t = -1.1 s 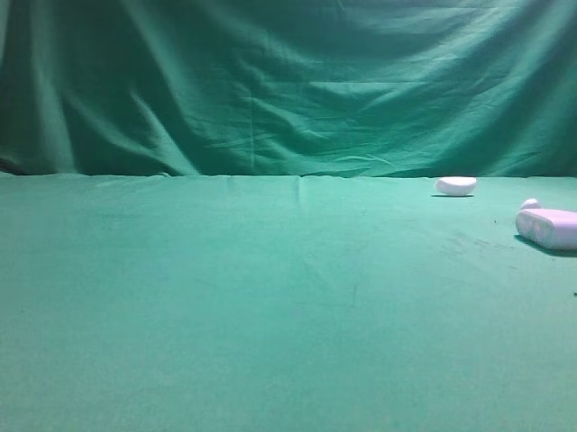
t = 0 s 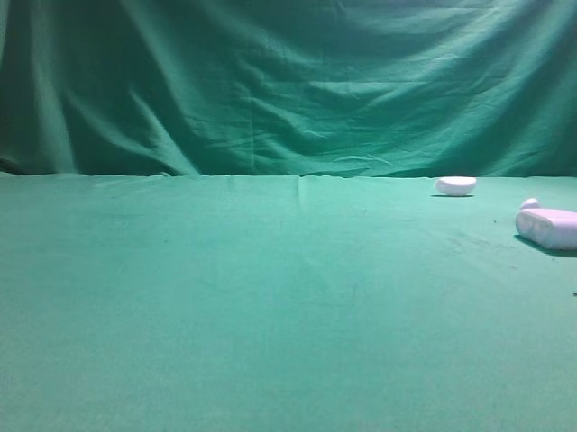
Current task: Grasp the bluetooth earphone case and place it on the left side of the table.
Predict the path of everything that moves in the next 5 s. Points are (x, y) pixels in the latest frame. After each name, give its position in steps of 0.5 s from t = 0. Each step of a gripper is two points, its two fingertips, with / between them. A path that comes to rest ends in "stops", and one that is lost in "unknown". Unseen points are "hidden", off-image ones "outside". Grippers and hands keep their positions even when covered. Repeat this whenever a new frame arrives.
white earphone case: (551, 229) (551, 229) (551, 229) (551, 229) (551, 229) (544, 219) (450, 133) (194, 99) (66, 174) (42, 209) (40, 217)
black robot gripper: outside outside outside outside (502, 220)/(575, 216) (508, 223)/(574, 217) (423, 143)/(479, 136) (165, 108)/(221, 108) (35, 187)/(98, 186) outside outside

